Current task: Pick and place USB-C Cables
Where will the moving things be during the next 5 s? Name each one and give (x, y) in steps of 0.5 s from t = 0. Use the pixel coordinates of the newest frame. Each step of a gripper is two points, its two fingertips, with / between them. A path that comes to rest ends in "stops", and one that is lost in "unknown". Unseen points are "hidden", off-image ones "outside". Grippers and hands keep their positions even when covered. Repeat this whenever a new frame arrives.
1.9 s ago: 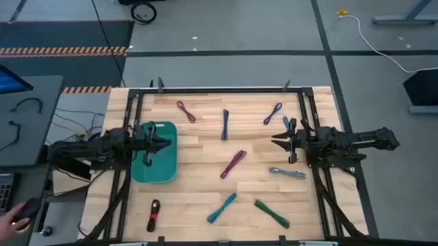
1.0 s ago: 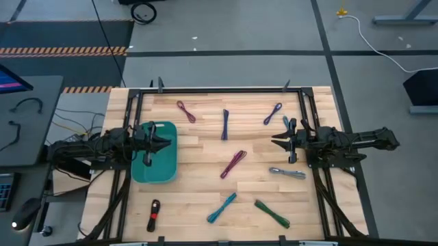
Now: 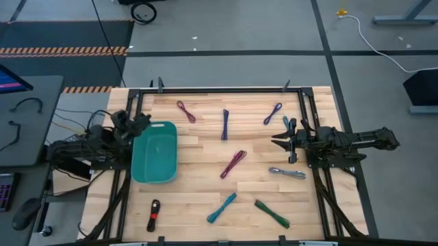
large maroon cable bundle: (234, 164) (234, 164) (234, 164) (234, 164) (233, 162) (229, 157) (196, 150) (152, 140) (154, 145) (162, 149) (163, 149)
robot's left gripper: (149, 116)/(148, 117) (182, 126)/(182, 127) (235, 140)/(235, 141) (235, 155)/(239, 161) (235, 159)/(238, 165) (238, 157)/(238, 157) (193, 141)/(193, 142) (159, 141)/(159, 141) (158, 141)/(158, 144) (166, 131)/(167, 140) (207, 122)/(210, 129)

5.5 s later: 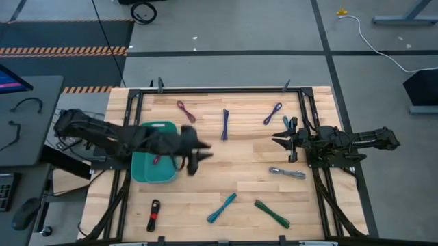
black cable with red strap: (153, 215) (153, 215) hidden hidden hidden hidden hidden hidden (159, 153) (159, 163) (160, 167)
robot's left gripper: (211, 149)/(212, 156) (181, 213)/(183, 217) (159, 231)/(162, 232) (147, 224)/(154, 227) (150, 212)/(158, 216) (159, 217)/(160, 218) (174, 189)/(175, 191) (174, 140)/(175, 142) (162, 153)/(163, 155) (160, 152)/(164, 159) (193, 140)/(196, 147)
robot's right gripper: (271, 138)/(271, 135) (274, 132)/(275, 129) (285, 122)/(284, 120) (268, 138)/(267, 136) (246, 150)/(245, 148) (241, 156)/(240, 153) (240, 151)/(240, 149) (249, 157)/(249, 155) (254, 163)/(254, 161) stops

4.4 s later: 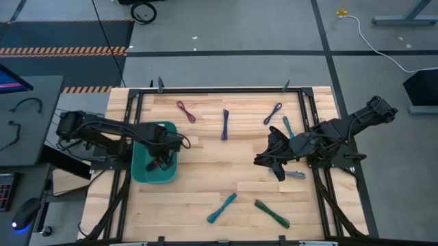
grey cable bundle: (287, 173) (287, 173) (287, 173) (287, 173) (287, 173) (266, 158) (245, 143) (230, 136) (219, 136) (175, 137) (150, 142)
robot's left gripper: (158, 154)/(162, 159) (181, 143)/(185, 150) (218, 136)/(219, 143) (224, 143)/(224, 150) (224, 143)/(225, 149) (224, 143)/(225, 149) (224, 143)/(225, 149) (229, 134)/(231, 145) (230, 137)/(230, 139) (167, 129)/(168, 129) (154, 144)/(155, 145)
robot's right gripper: (254, 163)/(254, 161) (255, 164)/(255, 161) (259, 159)/(259, 156) (281, 168)/(283, 165) (275, 173)/(279, 167) (269, 167)/(269, 166) (236, 129)/(236, 128) (232, 126)/(232, 125) (231, 128)/(231, 124) (239, 120)/(241, 114) (235, 124)/(237, 118)

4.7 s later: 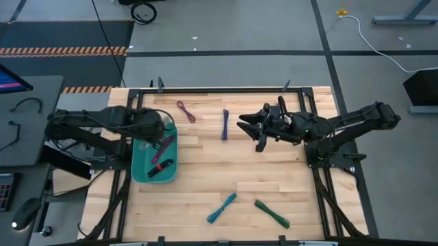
grey cable bundle: (149, 139) (151, 143) (153, 148) stops
small maroon cable bundle: (186, 112) (186, 112) (186, 112) hidden (187, 113) (187, 112) (187, 111) (185, 110) (185, 110) hidden (211, 110)
robot's left gripper: (156, 133)/(158, 134) (149, 145)/(152, 147) (155, 131)/(163, 135) (192, 111)/(196, 117) (197, 112)/(194, 121) (197, 116)/(195, 121) (205, 115)/(205, 116) (192, 104)/(192, 107) (195, 105)/(192, 114) (193, 117)/(193, 118) (220, 107)/(220, 107)
robot's right gripper: (236, 123)/(238, 117) (238, 123)/(239, 117) (256, 130)/(256, 123) (257, 135)/(258, 128) (259, 141)/(259, 136) (254, 143)/(255, 138) (255, 141)/(256, 136) (256, 141)/(256, 135) (256, 140)/(256, 136) (256, 138)/(257, 134) (255, 134)/(256, 129)

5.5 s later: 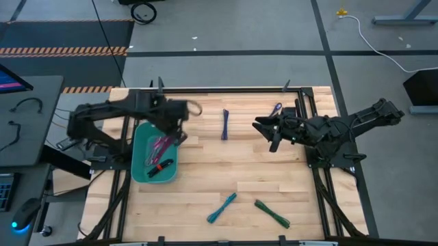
small maroon cable bundle: (165, 139) (156, 152) stops
dark blue cable bundle: (225, 125) (225, 125) (225, 125) (225, 125) (225, 125) (225, 125) (224, 126) (219, 131) (164, 153) (161, 161) (160, 165)
robot's left gripper: (176, 129)/(176, 129) (161, 142)/(162, 143) (158, 131)/(165, 136) (203, 115)/(208, 120) (231, 125)/(238, 127) (224, 127)/(232, 130) (222, 133)/(223, 134) (214, 137)/(214, 137) (157, 162)/(158, 163) (150, 165)/(151, 165) (158, 155)/(164, 160)
robot's right gripper: (253, 123)/(255, 118) (253, 124)/(255, 120) (253, 126)/(255, 121) (254, 139)/(256, 135) (260, 141)/(262, 137) (261, 140)/(262, 136) (260, 140)/(262, 136) (260, 136)/(262, 132) (253, 129)/(257, 125) (248, 132)/(251, 128) (245, 141)/(247, 136)

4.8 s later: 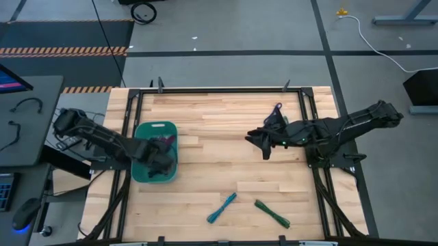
green cable bundle: (272, 214) (272, 214) (272, 214) (273, 213) (274, 208) (270, 200) (252, 191) (234, 183) (224, 154) (221, 132) (213, 122)
robot's left gripper: (156, 161)/(160, 162) (168, 146)/(175, 152) (182, 148)/(186, 155) (177, 160)/(180, 166) (183, 163)/(186, 169) (190, 159)/(193, 165) (191, 158)/(194, 164) (192, 161)/(195, 168) (211, 152)/(211, 162) (217, 129)/(219, 139) (221, 131)/(221, 132)
robot's right gripper: (245, 138)/(247, 134) (249, 164)/(250, 160) (273, 222)/(275, 218) (269, 221)/(272, 216) (264, 207)/(264, 207) (270, 202)/(272, 198) (270, 198)/(271, 194) (236, 194)/(236, 194) (221, 141)/(221, 140) (219, 125)/(219, 125) (218, 124)/(218, 121)

